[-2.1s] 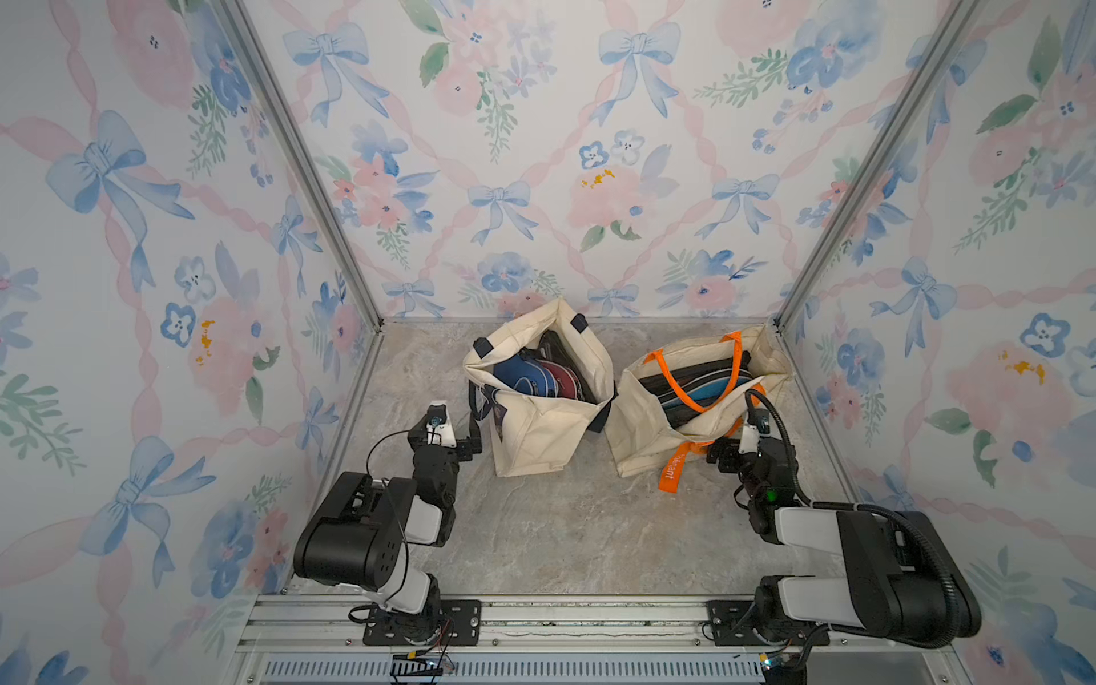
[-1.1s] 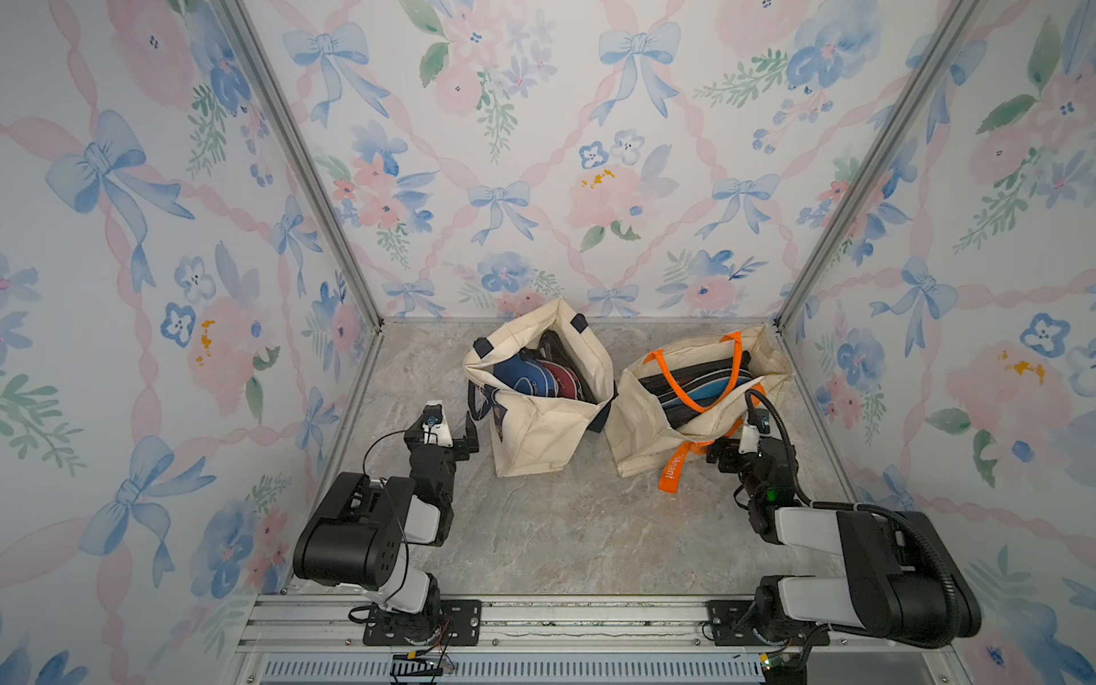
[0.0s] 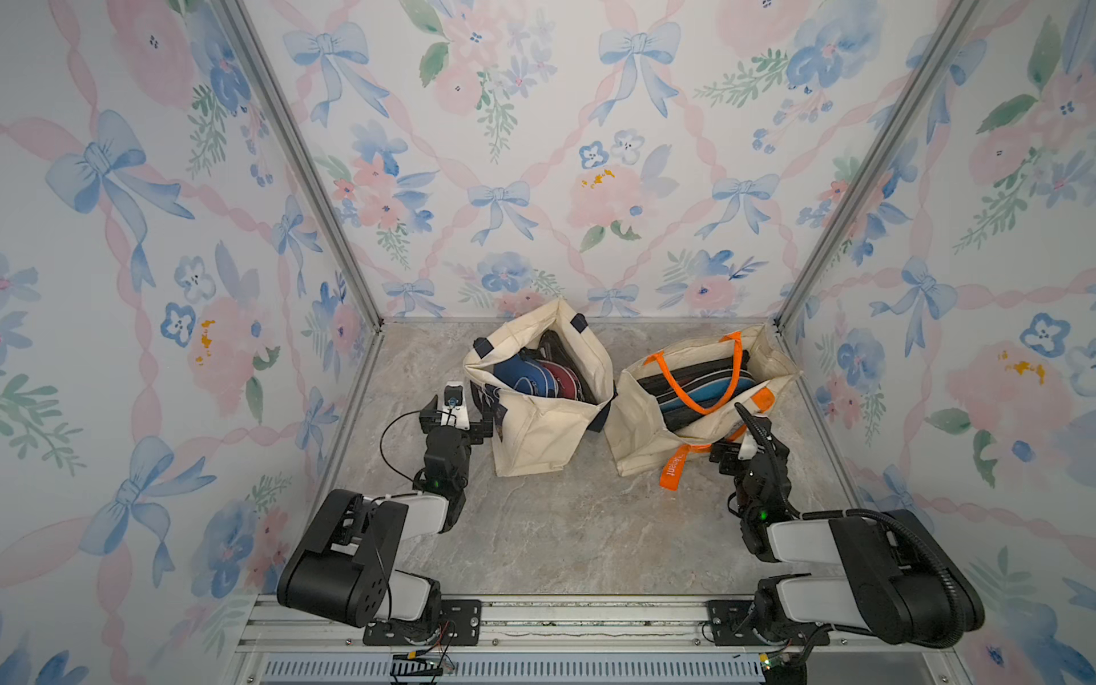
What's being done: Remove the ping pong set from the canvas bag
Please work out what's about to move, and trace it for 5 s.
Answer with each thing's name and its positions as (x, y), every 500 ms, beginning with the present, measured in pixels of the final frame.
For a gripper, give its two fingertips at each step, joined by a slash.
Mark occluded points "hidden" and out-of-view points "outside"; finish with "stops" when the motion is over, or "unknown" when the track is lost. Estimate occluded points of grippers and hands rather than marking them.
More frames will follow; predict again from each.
canvas bag with orange handles: (697, 401) (697, 402) (697, 402) (697, 402) (697, 402) (697, 402) (697, 402) (697, 402) (698, 400) (703, 390) (708, 380)
robot's left gripper: (439, 397)/(483, 398) (425, 391)/(471, 387) (399, 389)/(442, 374) (398, 359)/(436, 337) (432, 338)/(470, 323) (437, 343)/(476, 332) (437, 345)/(477, 335) (439, 348)/(477, 338) (442, 350)/(480, 340) (444, 352)/(482, 342) (453, 350)/(491, 343)
robot's right gripper: (720, 429)/(766, 435) (723, 421)/(769, 427) (783, 416)/(832, 443) (759, 395)/(811, 415) (676, 387)/(725, 389) (678, 327)/(710, 355) (704, 325)/(734, 361) (717, 310)/(742, 338) (731, 326)/(739, 334) (718, 300)/(719, 300) (655, 291)/(677, 285)

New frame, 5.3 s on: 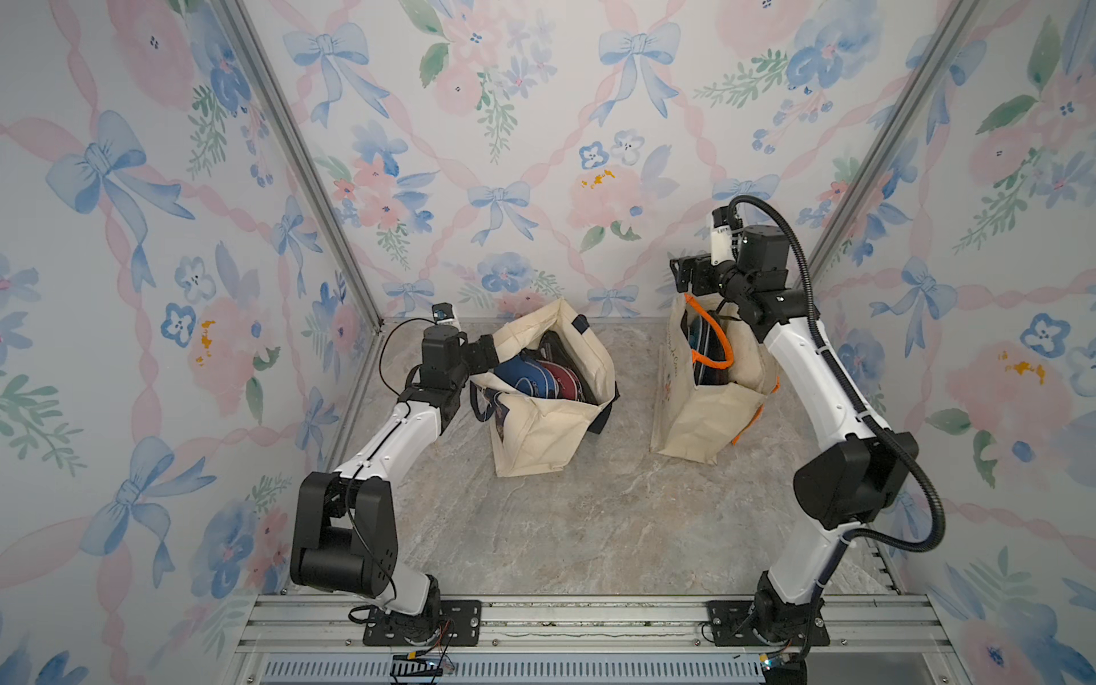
canvas bag with navy handles: (543, 389) (543, 389) (544, 388) (542, 389) (536, 394) (530, 399) (516, 406) (519, 414) stops
blue paddle case: (526, 380) (526, 379) (527, 378) (529, 378) (530, 380) (531, 383) (523, 389) (526, 397) stops
maroon paddle case: (555, 384) (555, 383) (556, 381) (557, 383) (554, 389) (551, 395) (538, 410) (537, 422) (534, 430) stops
black paddle case: (565, 363) (565, 363) (566, 363) (566, 366) (564, 372) (562, 379) (551, 392) (550, 399) stops
robot's left gripper: (452, 345)/(492, 338) (448, 357)/(488, 350) (477, 353)/(479, 353) (484, 335)/(486, 334) (496, 315)/(498, 315) (523, 320)/(524, 320) (516, 320)/(518, 320) (527, 339)/(529, 340) stops
robot's right gripper: (672, 262)/(714, 253) (666, 287)/(710, 282) (617, 356)/(658, 344) (601, 389)/(639, 380) (584, 401)/(620, 396) (559, 414)/(590, 415) (526, 445)/(555, 442) (534, 425)/(556, 431) (524, 420)/(542, 428) stops

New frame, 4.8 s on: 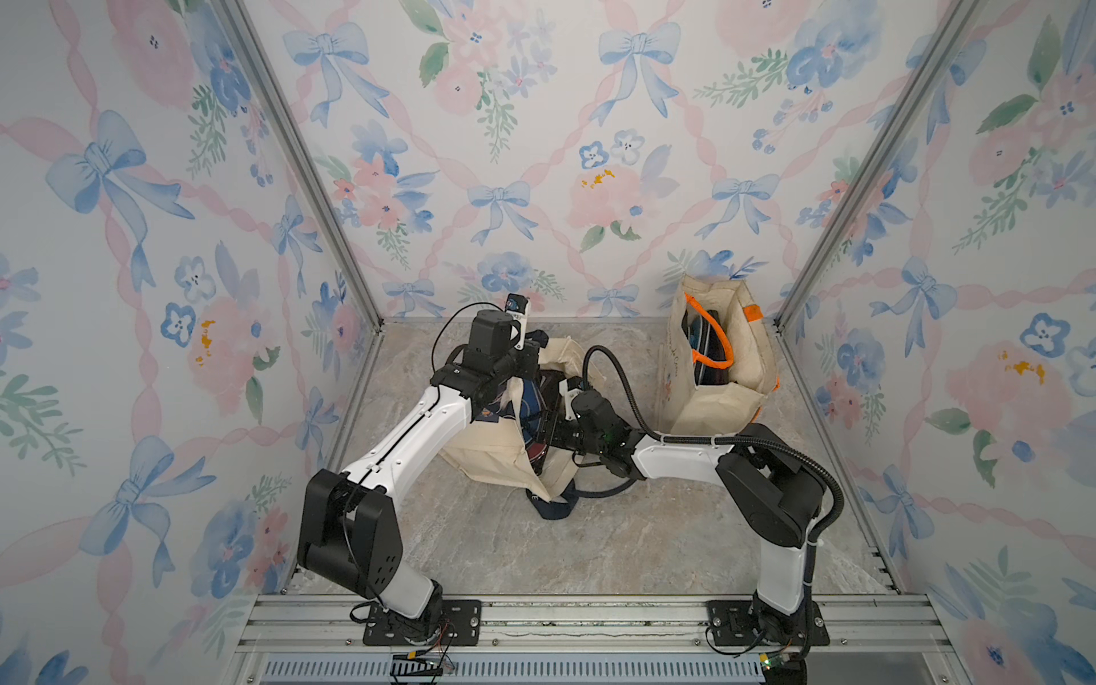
robot's left gripper: (530, 345)/(531, 346) (533, 347)/(535, 347) (535, 348)/(536, 348) (535, 350)/(537, 350) (530, 349)/(532, 349) (498, 337)/(500, 338) stops
robot's right gripper: (524, 423)/(546, 428) (518, 418)/(538, 424) (518, 411)/(534, 418) (510, 404)/(525, 413) (513, 406)/(520, 411) (523, 418)/(532, 420) (519, 418)/(538, 420) (515, 417)/(540, 419) (510, 403)/(538, 405) (513, 409)/(528, 411) (518, 404)/(521, 405)

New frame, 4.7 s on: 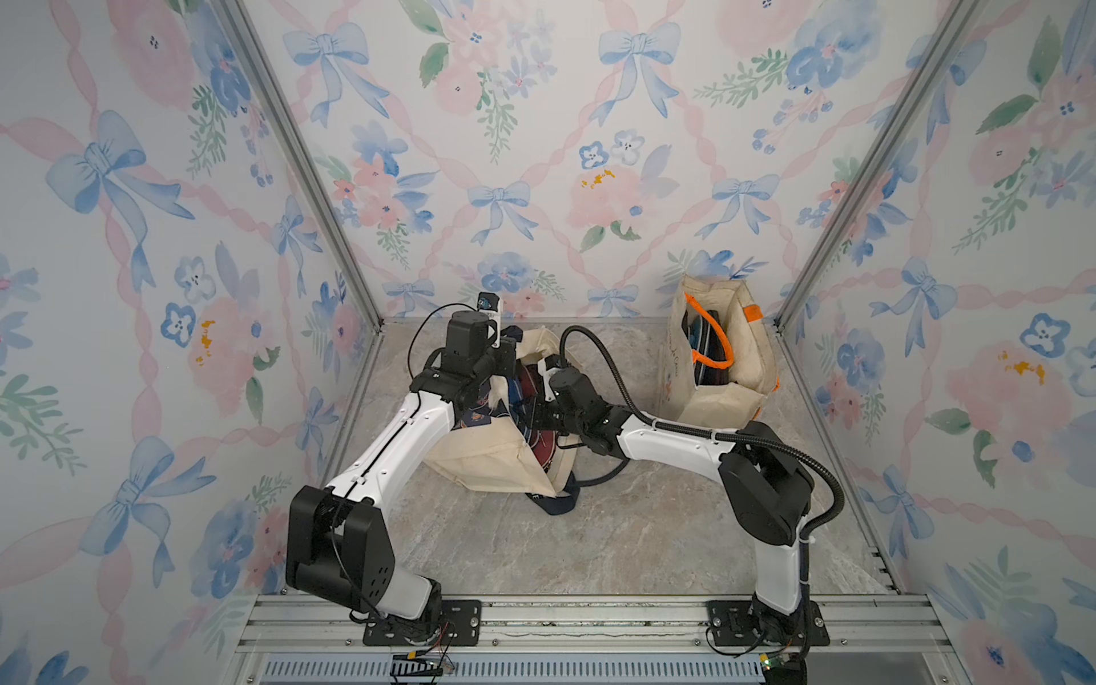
canvas bag with navy handles: (505, 421) (505, 418) (512, 409) (515, 404) (511, 401) (504, 399) stops
blue paddle case: (515, 399) (519, 402) (526, 389) (557, 362) (573, 353) (582, 354) (589, 356) (590, 360) (585, 370) stops
maroon paddle case: (536, 425) (541, 425) (548, 416) (521, 398) (510, 392) stops
black paddle case: (541, 401) (543, 397) (548, 387) (529, 375) (517, 371) (509, 370) stops
robot's left gripper: (504, 341)/(506, 342) (499, 340)/(501, 341) (488, 338)/(490, 339) (473, 339)/(475, 339) (448, 337)/(449, 337) (440, 337)/(442, 337) (438, 337)/(440, 337) (438, 337)/(440, 337) (439, 337)/(441, 337) (444, 337)/(446, 337) (449, 337)/(451, 337)
robot's right gripper: (515, 407)/(521, 408) (529, 402)/(530, 402) (551, 398)/(551, 398) (578, 368)/(578, 368) (614, 332)/(614, 332) (613, 342)/(613, 342) (612, 333)/(612, 333) (615, 346)/(615, 346) (591, 355)/(605, 354) (569, 349)/(596, 348) (549, 368)/(571, 367)

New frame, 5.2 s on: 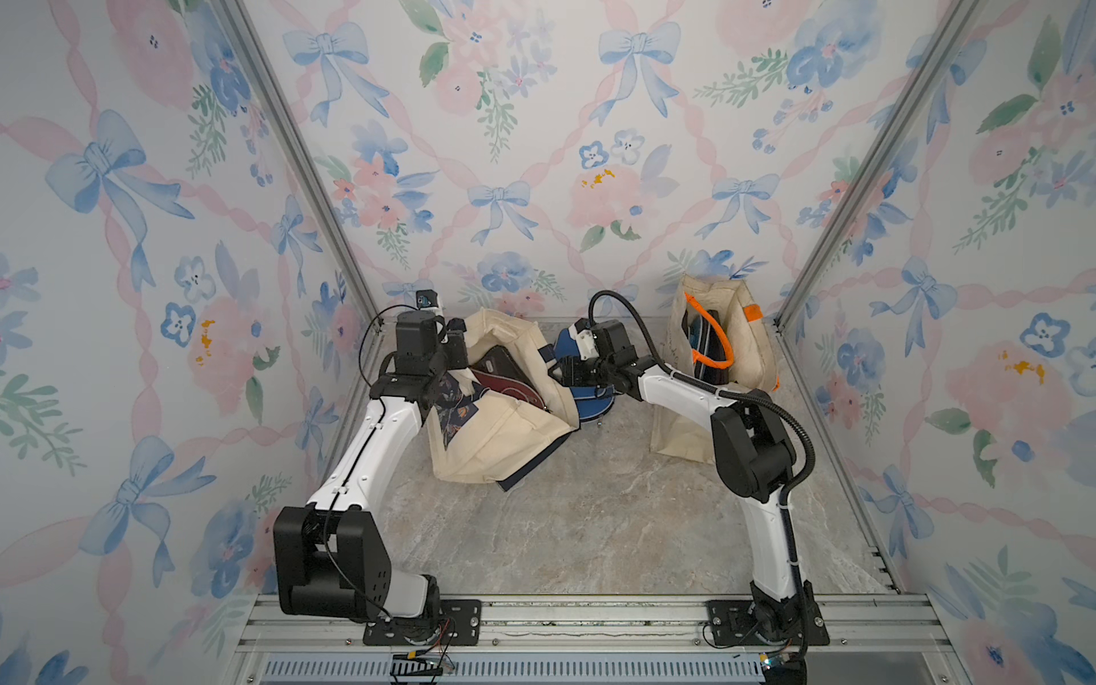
canvas bag with navy handles: (500, 397) (491, 400) (476, 415) (483, 426) (486, 434) stops
maroon paddle case: (507, 390) (499, 397) (487, 418) (492, 426) (495, 433) stops
black paddle case: (505, 372) (503, 381) (511, 412) (513, 415) (515, 421) stops
robot's left gripper: (449, 337)/(451, 337) (450, 329)/(452, 329) (459, 323)/(461, 323) (485, 346)/(486, 347) (496, 356)/(497, 356) stops
robot's right gripper: (548, 373)/(565, 372) (541, 386)/(541, 386) (523, 433)/(523, 433) (526, 431)/(526, 431) (539, 435)/(563, 437) (532, 441)/(557, 439) (498, 453)/(523, 453) (496, 459)/(518, 464) (489, 455)/(509, 461) (487, 457)/(503, 458) (487, 464)/(500, 465)

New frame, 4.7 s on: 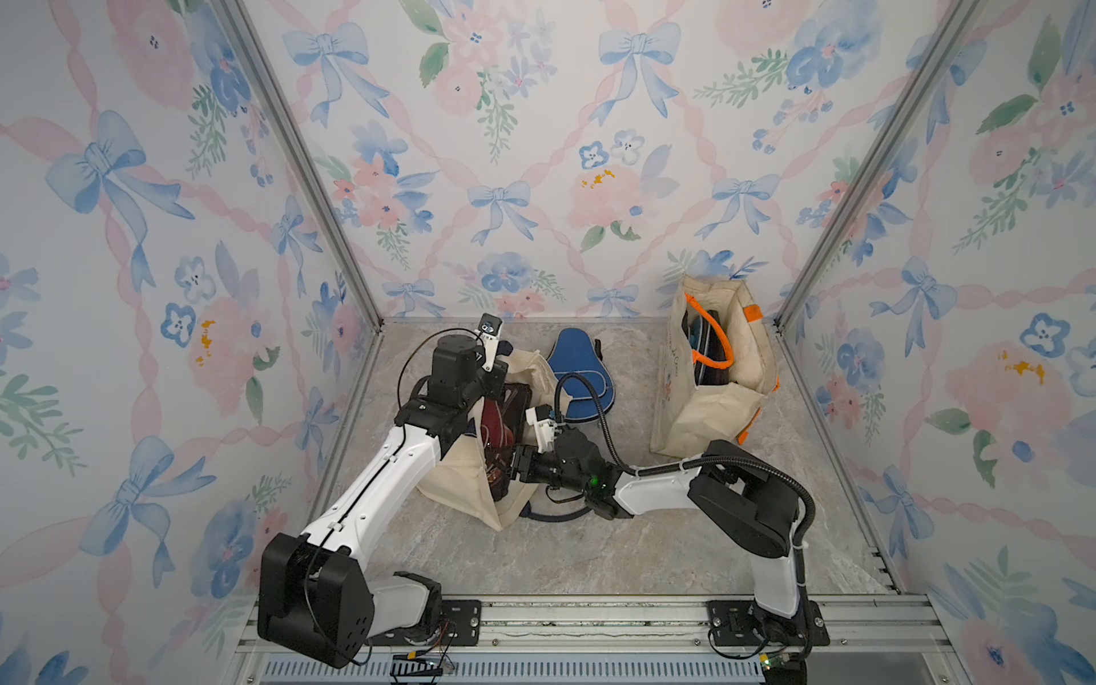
robot's right gripper: (487, 456)/(500, 457) (486, 479)/(501, 478) (504, 461)/(521, 461) (506, 460)/(522, 463) (497, 467)/(513, 472) (491, 466)/(507, 472) (489, 464)/(503, 470) (484, 464)/(498, 469) (483, 460)/(494, 463) (478, 453)/(487, 456) (472, 445)/(482, 446)

